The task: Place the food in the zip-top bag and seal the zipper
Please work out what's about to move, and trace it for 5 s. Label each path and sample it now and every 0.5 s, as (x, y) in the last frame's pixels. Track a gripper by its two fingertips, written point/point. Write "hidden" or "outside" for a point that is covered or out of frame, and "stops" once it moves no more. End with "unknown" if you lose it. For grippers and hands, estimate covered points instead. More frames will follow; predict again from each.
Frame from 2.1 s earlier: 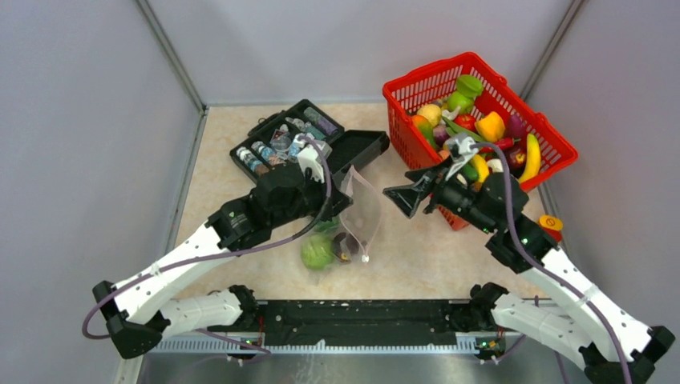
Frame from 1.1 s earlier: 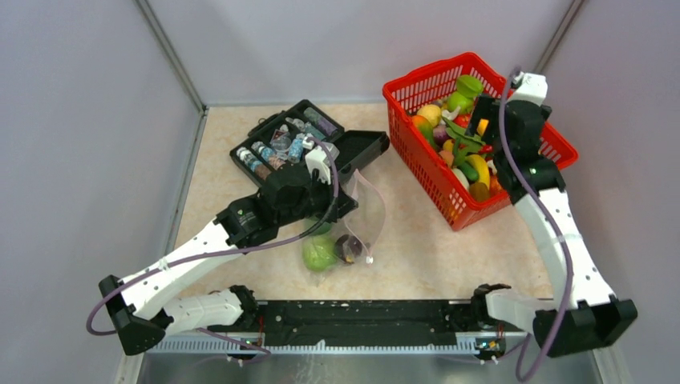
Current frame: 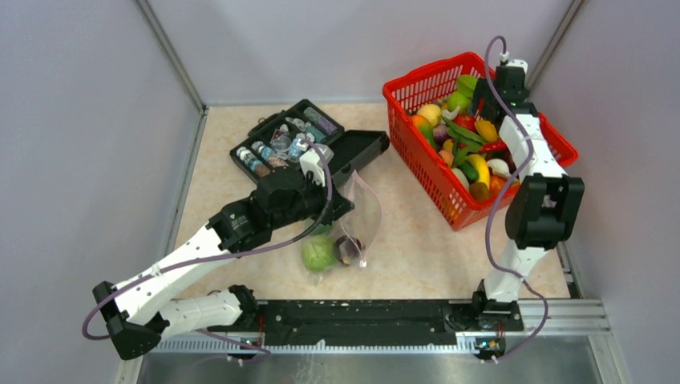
yellow bell pepper: (488, 128) (483, 129) (475, 129) (467, 137) (454, 150) (418, 188) (391, 211) (375, 212) (375, 204) (372, 207) (354, 218)
robot's right gripper: (477, 110)/(505, 116) (477, 121)/(497, 125) (466, 116)/(486, 121) (455, 129)/(474, 132) (455, 138)/(473, 138) (421, 177)/(427, 165) (392, 213)/(394, 197) (370, 211)/(378, 198) (369, 203)/(380, 190) (364, 203)/(377, 189) (368, 201)/(382, 185)

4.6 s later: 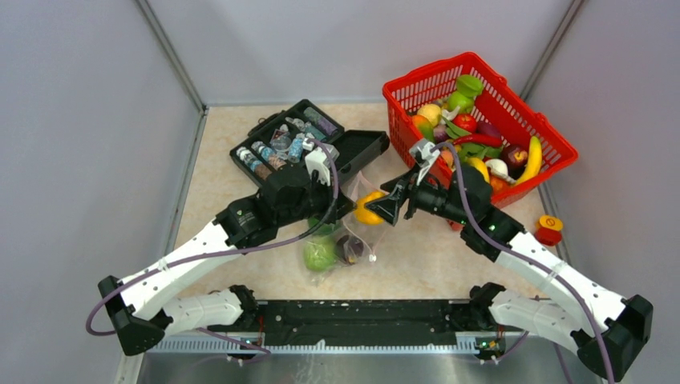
yellow bell pepper: (371, 208) (348, 222) (343, 226) stops
white garlic bulb: (498, 168) (498, 168) (498, 168) (498, 168) (498, 168) (499, 170) (498, 163) (491, 146) (465, 145) (426, 162) (380, 194)
robot's right gripper: (366, 203)/(379, 187) (374, 198)/(390, 182) (425, 166)/(451, 164) (491, 123)/(520, 128) (495, 147)/(519, 151) (487, 166)/(514, 169) (491, 173)/(502, 175) (493, 148)/(503, 150) (465, 137)/(473, 137) (416, 168)/(418, 160) (373, 206)/(373, 197)

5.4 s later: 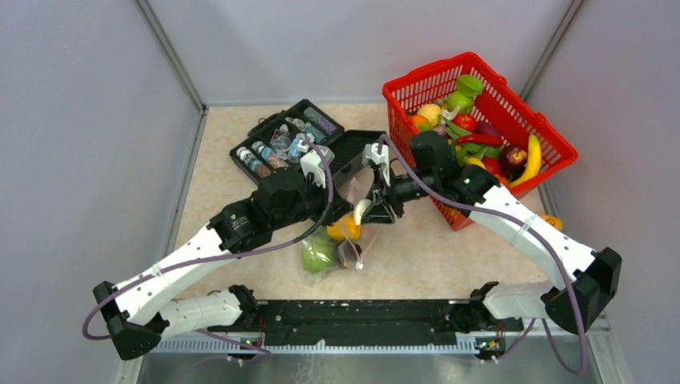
white garlic bulb: (362, 210) (360, 214) (357, 241) stops
robot's right gripper: (359, 220)/(360, 211) (360, 222)/(363, 206) (362, 217)/(366, 195) (402, 158)/(425, 142) (467, 138)/(488, 142) (448, 159)/(469, 158) (440, 169)/(458, 165) (452, 161)/(455, 160) (463, 145)/(466, 145) (443, 159)/(464, 156) (440, 163)/(459, 159)

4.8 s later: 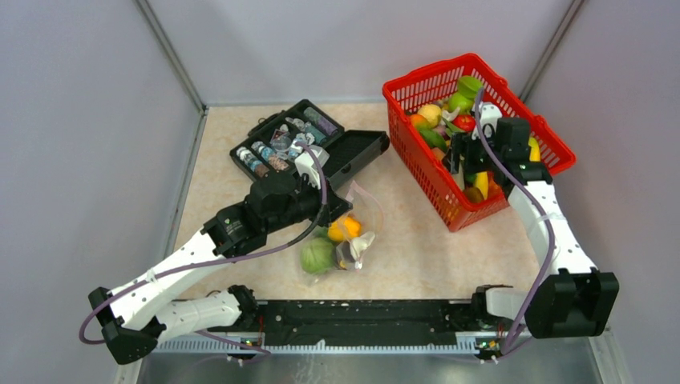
white radish with green leaves: (455, 162) (456, 162) (465, 148) (464, 134) (438, 143) (399, 176) (381, 190) stops
robot's left gripper: (352, 205)/(352, 205) (352, 205)/(352, 205) (352, 205)/(352, 205) (353, 205)/(353, 205) (353, 205)/(353, 205) (353, 204)/(353, 204) (351, 202)/(351, 202) (351, 202)/(351, 202) (351, 201)/(351, 201) (358, 205)/(358, 205) (371, 202)/(371, 202)
robot's right gripper: (443, 161)/(464, 157) (441, 163)/(452, 161) (462, 141)/(475, 140) (461, 123)/(471, 121) (432, 145)/(435, 136) (394, 179)/(396, 165) (368, 199)/(372, 188) (376, 189)/(383, 180) (372, 191)/(379, 183) (383, 192)/(391, 183) (388, 194)/(396, 185)

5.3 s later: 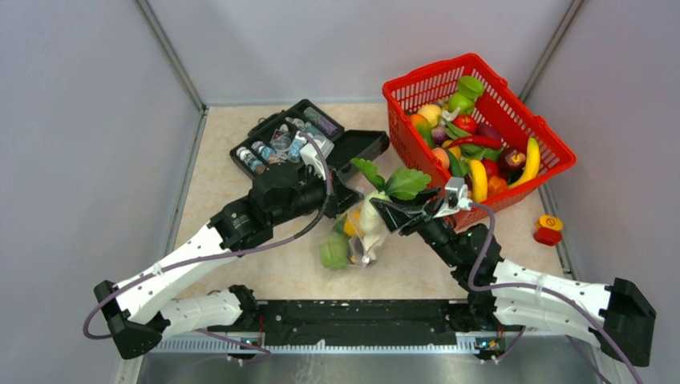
white radish with green leaves: (384, 195) (383, 193) (381, 192) (381, 191) (380, 192) (380, 197) (376, 206) (352, 225) stops
robot's right gripper: (374, 196)/(382, 187) (377, 194)/(385, 186) (374, 194)/(381, 186) (371, 192)/(378, 183) (376, 194)/(382, 186) (371, 195)/(378, 187) (369, 207)/(380, 190) (368, 207)/(374, 198) (433, 139)/(449, 136) (471, 126)/(490, 128) (459, 143)/(481, 145)

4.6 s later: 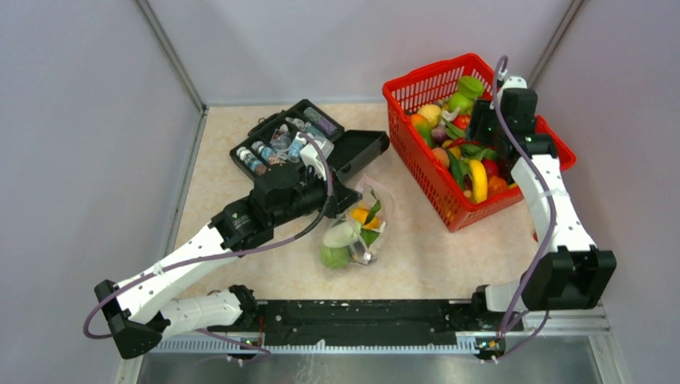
long green pod vegetable: (459, 161) (459, 161) (458, 162) (462, 161) (473, 158) (482, 153) (472, 153) (450, 162) (399, 189) (375, 202) (368, 213)
robot's right gripper: (467, 130)/(486, 132) (458, 146)/(480, 147) (448, 155)/(467, 154) (453, 155)/(455, 155) (480, 144)/(481, 144) (495, 139)/(497, 140) (488, 132)/(490, 131) (457, 148)/(458, 147) (399, 171)/(400, 170) (379, 188)/(380, 187) (364, 202)/(373, 192)

